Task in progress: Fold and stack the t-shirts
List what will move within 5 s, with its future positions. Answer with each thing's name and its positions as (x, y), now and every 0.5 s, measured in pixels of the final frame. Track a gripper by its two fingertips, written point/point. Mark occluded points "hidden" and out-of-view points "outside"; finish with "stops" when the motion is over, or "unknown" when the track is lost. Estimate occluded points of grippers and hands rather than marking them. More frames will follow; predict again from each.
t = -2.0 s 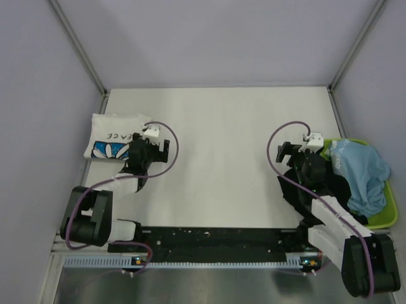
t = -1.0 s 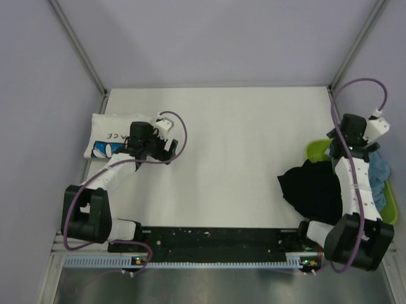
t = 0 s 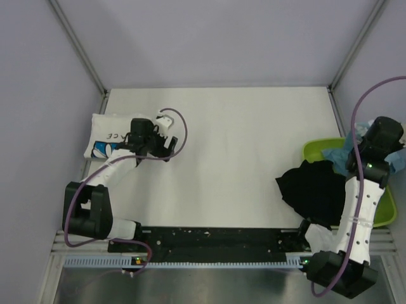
light blue t-shirt: (368, 152) (350, 112) (213, 86) (198, 114) (199, 138) (200, 163) (192, 149) (209, 96) (216, 120) (214, 136) (214, 136)
robot's left gripper: (157, 143)/(174, 153) (149, 128)/(167, 138) (115, 110)/(138, 114) (126, 116)/(143, 121) (151, 172)/(159, 178) (157, 183)/(162, 187) (154, 148)/(154, 148) (129, 83)/(129, 83) (154, 175)/(154, 175) (155, 185)/(155, 185) (155, 186)/(155, 186)
robot's right gripper: (386, 137)/(386, 137) (381, 56)/(381, 56) (230, 38)/(230, 38) (238, 137)/(249, 138) (229, 110)/(245, 107) (201, 128)/(215, 123) (209, 109)/(209, 109) (257, 51)/(257, 51) (252, 153)/(266, 151) (240, 118)/(252, 116) (241, 128)/(241, 128)

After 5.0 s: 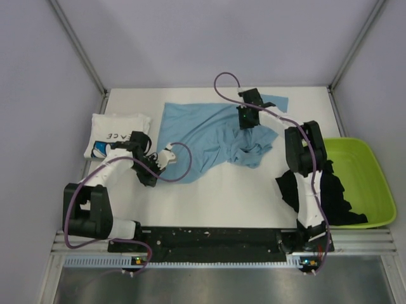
light blue t-shirt: (214, 136) (214, 135) (224, 151) (226, 155) (219, 155) (210, 153) (209, 153) (209, 153) (214, 142) (227, 131) (232, 127)
robot's left gripper: (155, 186)/(155, 186) (149, 175)/(149, 175) (145, 178)/(145, 178) (142, 183)/(142, 183) (143, 188)/(143, 188) (139, 181)/(139, 181) (140, 179)/(140, 179) (140, 179)/(140, 179) (138, 165)/(138, 165) (115, 108)/(115, 108) (121, 97)/(121, 97)
robot's right gripper: (241, 128)/(241, 128) (243, 139)/(243, 139) (243, 224)/(251, 218) (266, 171)/(283, 173) (264, 143)/(265, 143) (220, 129)/(231, 128) (260, 171)/(276, 172) (265, 203)/(276, 205) (273, 163)/(274, 163) (336, 97)/(336, 97) (322, 70)/(322, 70)

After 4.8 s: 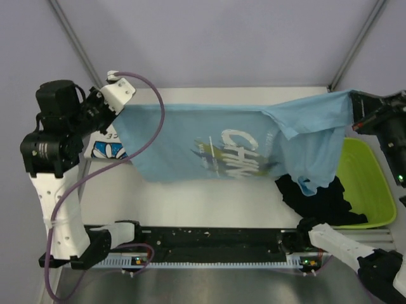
light blue t-shirt: (238, 141) (220, 101) (227, 75) (226, 118) (223, 141) (222, 140) (222, 138) stops
robot's left gripper: (115, 106)/(115, 106) (122, 58)/(122, 58) (110, 35)/(110, 35) (140, 143)/(140, 143) (143, 170)/(143, 170) (144, 156)/(144, 156) (145, 152)/(145, 153) (151, 141)/(156, 148) (150, 167)/(154, 175) (146, 171)/(147, 172) (146, 172)/(146, 172)
robot's right gripper: (352, 88)/(353, 88) (310, 34)/(311, 34) (356, 20)/(356, 20) (292, 144)/(292, 144) (278, 158)/(278, 158) (279, 140)/(279, 140) (280, 133)/(280, 133) (275, 125)/(275, 125) (271, 124)/(281, 125) (249, 153)/(258, 150) (256, 154)/(257, 153)

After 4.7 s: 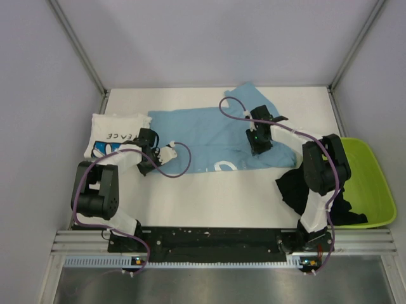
light blue t-shirt: (223, 136) (223, 136) (223, 136) (223, 137) (223, 142) (223, 147) stops
robot's left gripper: (146, 172)/(146, 172) (146, 172)/(146, 172) (145, 171)/(145, 171) (144, 171)/(144, 171) (143, 181)/(144, 181) (149, 144)/(153, 153) (155, 119)/(163, 124) (159, 124)/(166, 133) (164, 131)/(164, 131) (166, 137)/(166, 137) (164, 132)/(164, 132)
robot's right gripper: (254, 154)/(258, 153) (255, 156)/(255, 156) (274, 152)/(283, 152) (287, 164)/(288, 165) (292, 170)/(292, 170) (275, 147)/(292, 151) (259, 86)/(275, 89) (254, 97)/(267, 101) (255, 101)/(269, 100) (258, 111)/(270, 110) (264, 115)/(264, 115)

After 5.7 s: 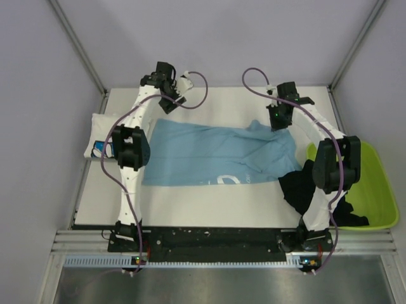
light blue t-shirt: (221, 155) (221, 155) (221, 155) (221, 158) (222, 161) stops
robot's left gripper: (161, 101)/(169, 113) (165, 115)/(167, 127) (165, 127)/(165, 127) (164, 128)/(164, 128) (160, 159)/(160, 159) (154, 157)/(156, 162) (150, 151)/(153, 157) (159, 157)/(160, 161) (157, 155)/(157, 155) (154, 154)/(154, 154) (155, 163)/(155, 163)
robot's right gripper: (272, 130)/(272, 130) (272, 132)/(272, 132) (274, 134)/(274, 134) (278, 135)/(278, 135) (275, 163)/(283, 161) (274, 135)/(284, 135) (277, 146)/(280, 147) (279, 146)/(279, 146) (282, 140)/(283, 140) (282, 151)/(285, 151) (284, 146)/(292, 147)

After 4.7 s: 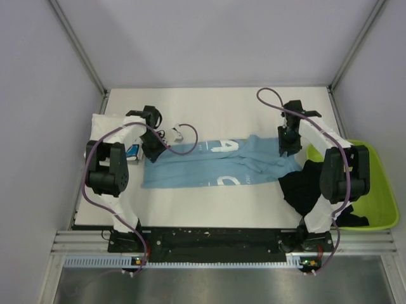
light blue t-shirt: (222, 163) (222, 163) (222, 163) (222, 163) (223, 144) (221, 157) (221, 160) stops
robot's left gripper: (154, 162)/(154, 162) (155, 162)/(155, 162) (155, 162)/(155, 162) (155, 156)/(155, 156) (153, 115)/(153, 115) (152, 141)/(152, 141) (153, 155)/(153, 155) (151, 161)/(151, 161) (152, 158)/(154, 162) (162, 146)/(165, 150) (162, 146)/(166, 150)
robot's right gripper: (282, 155)/(287, 155) (283, 138)/(290, 138) (283, 144)/(288, 145) (286, 143)/(286, 143) (285, 90)/(285, 90) (282, 127)/(282, 127) (288, 140)/(289, 140) (285, 158)/(286, 158) (282, 159)/(293, 160) (251, 135)/(260, 134) (252, 141)/(255, 140)

